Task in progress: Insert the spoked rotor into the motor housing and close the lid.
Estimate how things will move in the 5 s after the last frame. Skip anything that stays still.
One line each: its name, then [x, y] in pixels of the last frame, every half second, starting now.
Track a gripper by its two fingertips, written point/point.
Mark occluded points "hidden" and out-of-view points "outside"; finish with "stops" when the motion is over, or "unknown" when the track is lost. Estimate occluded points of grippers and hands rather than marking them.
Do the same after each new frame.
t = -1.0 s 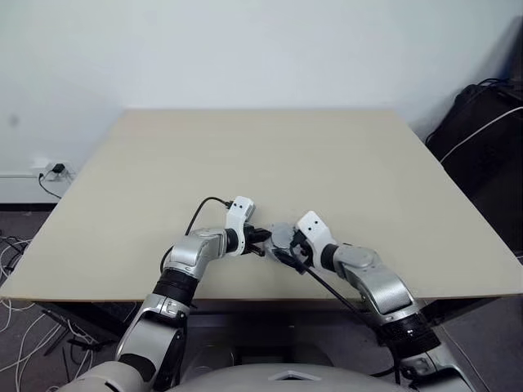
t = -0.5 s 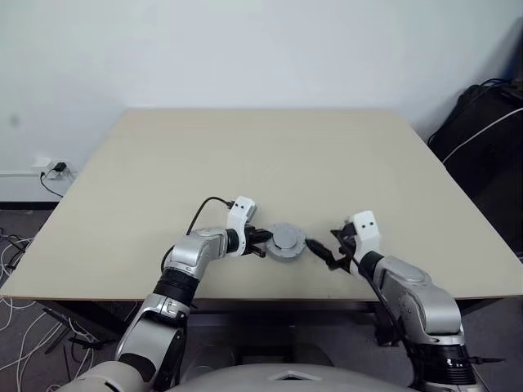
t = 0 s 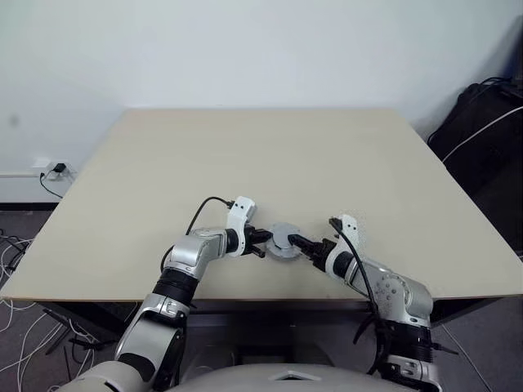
gray motor housing with lid: [284, 242] [283, 242] [277, 242] [275, 242] [275, 243] [275, 243] [273, 242] [271, 242] [271, 234] [268, 223] [255, 231]
left gripper: [268, 237]/[273, 234] [266, 236]/[271, 234] [262, 235]/[267, 232] [258, 234]/[263, 231] [258, 235]/[263, 232] [260, 231]/[264, 234] [261, 224]/[264, 237] [246, 197]/[258, 228] [234, 234]/[240, 235] [229, 254]/[234, 236] [233, 258]/[239, 235]
right gripper: [288, 237]/[293, 243] [281, 236]/[290, 247] [278, 234]/[288, 248] [279, 236]/[287, 248] [281, 241]/[287, 250] [281, 242]/[287, 251] [281, 241]/[286, 250] [279, 242]/[285, 251] [282, 235]/[286, 244] [281, 226]/[284, 236] [269, 233]/[272, 243]

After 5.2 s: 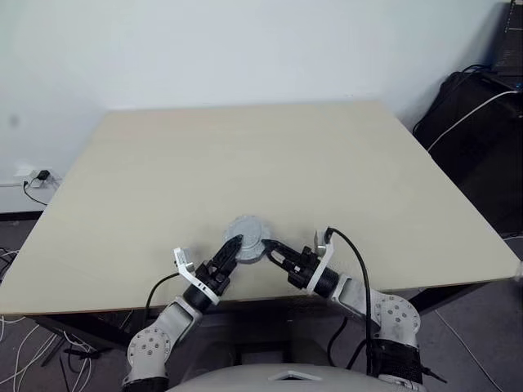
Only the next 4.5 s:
gray motor housing with lid: [248, 239] [242, 248] [241, 249] [222, 210] [228, 198] [223, 201] [222, 204] [222, 207] stops
left gripper: [236, 257]/[243, 235] [240, 251]/[245, 236] [239, 252]/[243, 238] [221, 213]/[223, 200] [226, 201]/[229, 188] [223, 204]/[226, 182] [210, 213]/[223, 199] [193, 223]/[218, 219] [181, 228]/[214, 230] [181, 228]/[214, 229]
right gripper: [261, 240]/[265, 250] [259, 246]/[264, 254] [263, 243]/[266, 247] [268, 243]/[294, 229] [273, 243]/[301, 229] [273, 245]/[302, 229] [283, 243]/[313, 233] [297, 239]/[328, 235] [310, 237]/[343, 237] [308, 238]/[341, 238]

